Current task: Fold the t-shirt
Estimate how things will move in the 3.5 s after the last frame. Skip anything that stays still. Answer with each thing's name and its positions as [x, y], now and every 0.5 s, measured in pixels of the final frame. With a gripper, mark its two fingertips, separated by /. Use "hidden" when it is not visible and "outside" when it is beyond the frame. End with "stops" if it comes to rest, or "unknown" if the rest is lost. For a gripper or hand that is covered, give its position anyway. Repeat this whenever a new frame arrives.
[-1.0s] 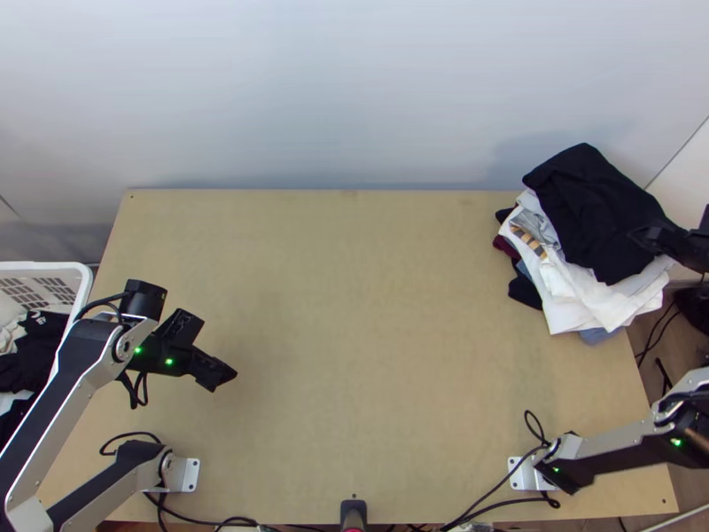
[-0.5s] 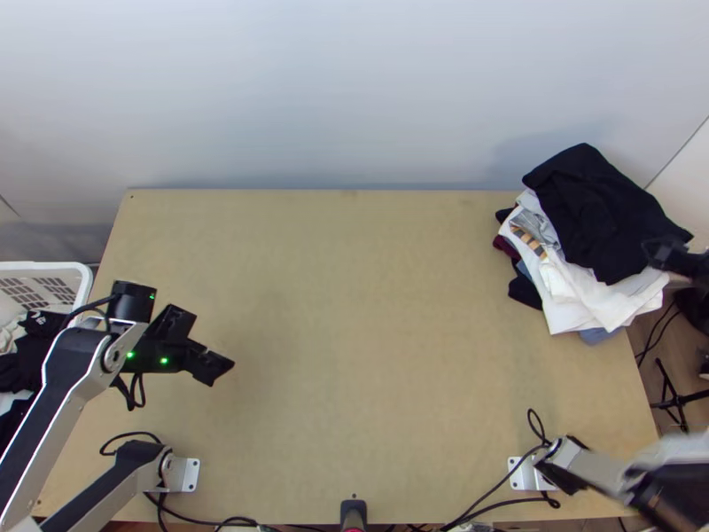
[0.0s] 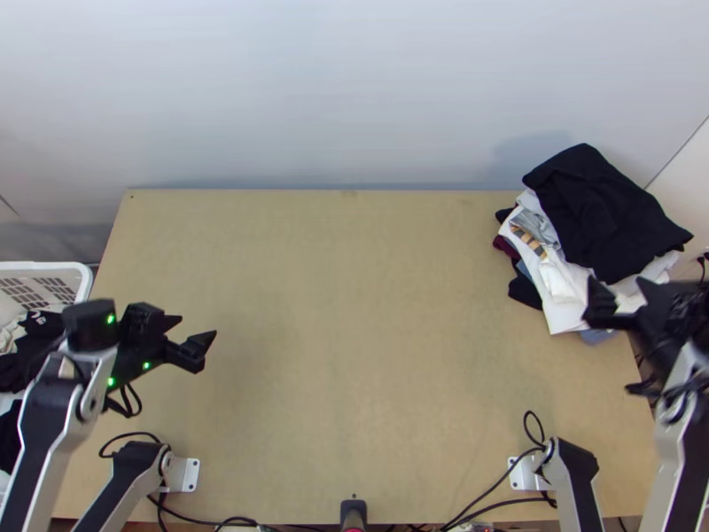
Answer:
robot's left gripper: [183, 318]/[219, 334] [163, 315]/[204, 332] [158, 306]/[202, 322] [161, 311]/[203, 323] [162, 315]/[204, 326] stops
robot's right gripper: [586, 272]/[638, 275] [559, 301]/[613, 300] [561, 308]/[622, 304] [523, 313]/[577, 302] [504, 324]/[551, 311] stops

